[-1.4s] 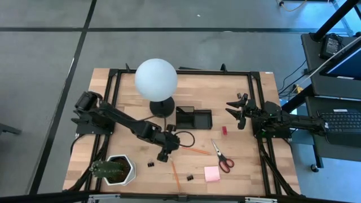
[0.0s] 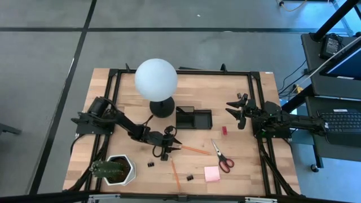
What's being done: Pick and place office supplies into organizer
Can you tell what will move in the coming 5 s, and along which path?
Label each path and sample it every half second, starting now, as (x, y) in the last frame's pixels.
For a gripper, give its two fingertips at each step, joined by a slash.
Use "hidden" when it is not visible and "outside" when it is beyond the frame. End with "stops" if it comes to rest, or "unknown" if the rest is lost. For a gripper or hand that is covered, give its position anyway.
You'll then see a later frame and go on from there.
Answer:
orange pencil: (195, 150) (195, 150) (195, 150) (195, 149) (195, 149) (195, 147) (194, 148) (193, 143) (191, 130) (188, 120) (183, 116)
robot's left gripper: (182, 144)/(181, 149) (182, 144)/(181, 148) (183, 145)/(182, 149) (181, 145)/(181, 148) (181, 145)/(180, 147) (180, 146)/(180, 146) (181, 146)/(181, 146) (181, 141)/(181, 142) (180, 129)/(180, 130) (176, 117)/(176, 118) (171, 114)/(170, 115)

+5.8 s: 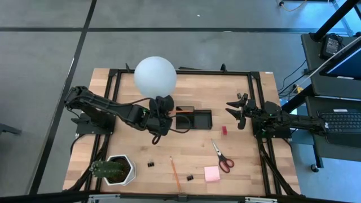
robot's left gripper: (168, 111)/(168, 111) (169, 111)/(169, 112) (171, 112)/(171, 113) (175, 114)/(174, 115) (175, 108)/(174, 109) (177, 137)/(176, 140) (178, 157)/(176, 160) (172, 156)/(170, 158) (173, 161)/(171, 163) stops

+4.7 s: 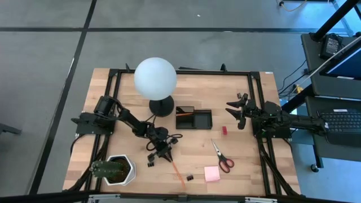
orange pencil: (178, 174) (179, 173) (180, 173) (182, 172) (184, 170) (184, 165) (185, 152) (183, 129) (182, 119) (180, 116) (180, 114)
black binder clip: (190, 178) (190, 178) (190, 178) (190, 178) (194, 173) stops
robot's left gripper: (173, 161)/(171, 162) (175, 158)/(173, 160) (175, 159)/(173, 161) (175, 160)/(173, 162) (175, 160)/(174, 161) (175, 158)/(174, 158) (173, 142)/(173, 143) (170, 123)/(170, 123) (166, 113)/(166, 114) stops

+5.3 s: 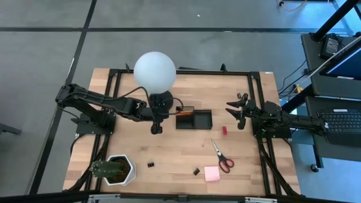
robot's left gripper: (167, 112)/(167, 112) (168, 113)/(168, 113) (170, 112)/(169, 113) (171, 110)/(171, 110) (171, 106)/(170, 106) (174, 108)/(174, 108) (174, 104)/(173, 104) (177, 108)/(176, 108) (180, 111)/(178, 114) (176, 113)/(174, 118) (163, 144)/(161, 149)

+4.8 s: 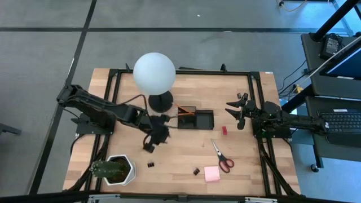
black binder clip: (151, 164) (151, 164) (151, 164) (151, 164) (151, 164) (151, 163) (157, 158) (170, 139) (178, 127) (179, 125) (181, 123)
robot's left gripper: (170, 137)/(167, 142) (158, 153)/(157, 157) (153, 156)/(153, 160) (150, 160)/(151, 164) (151, 160)/(151, 164) (150, 161)/(150, 163) (156, 159)/(156, 159) (172, 137)/(172, 137) (179, 128)/(179, 128) (180, 125)/(180, 125) (181, 124)/(181, 125)

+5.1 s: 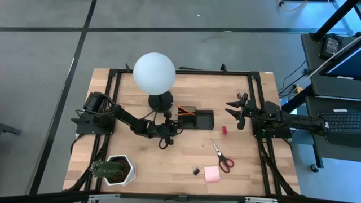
robot's left gripper: (181, 124)/(181, 126) (182, 126)/(183, 129) (181, 146)/(179, 149) (183, 150)/(180, 156) (188, 152)/(186, 158) (192, 153)/(191, 159) (196, 163)/(196, 167) (198, 167)/(199, 171) stops

